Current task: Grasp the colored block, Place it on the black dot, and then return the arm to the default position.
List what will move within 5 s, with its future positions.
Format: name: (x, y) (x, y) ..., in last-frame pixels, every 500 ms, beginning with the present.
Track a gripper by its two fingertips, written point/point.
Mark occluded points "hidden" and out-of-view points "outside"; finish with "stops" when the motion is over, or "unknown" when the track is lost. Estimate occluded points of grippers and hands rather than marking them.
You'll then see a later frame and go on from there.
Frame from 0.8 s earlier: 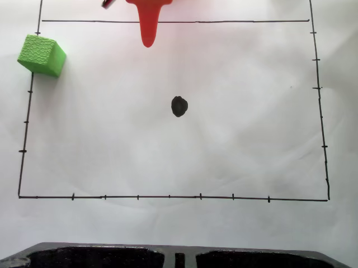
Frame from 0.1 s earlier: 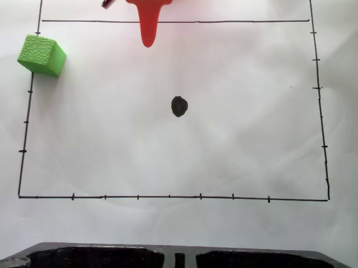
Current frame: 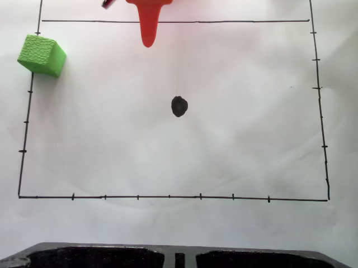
green cube block: (42, 55) (42, 55) (42, 55) (42, 55) (42, 55) (42, 55) (42, 55) (42, 55) (55, 64) (76, 78) (127, 95)
orange gripper: (148, 46)/(149, 39) (116, 35)/(118, 28) (79, 36)/(89, 20) (41, 39)/(60, 13) (12, 50)/(39, 13) (18, 66)/(42, 24) (25, 78)/(45, 34) (34, 77)/(48, 41) (50, 84)/(60, 52) (71, 96)/(80, 66) (124, 114)/(128, 85)

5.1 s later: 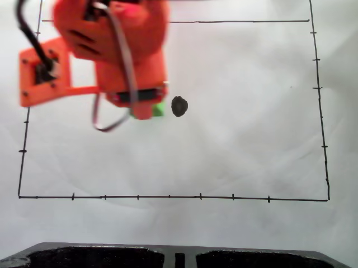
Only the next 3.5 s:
green cube block: (147, 100) (182, 102) stops
orange gripper: (144, 118)/(146, 90) (185, 120)/(180, 92) (185, 122)/(180, 93) (186, 131)/(179, 89) (173, 106)/(159, 56) (138, 31)/(121, 3) (122, 11)/(121, 6) (124, 40)/(126, 32)

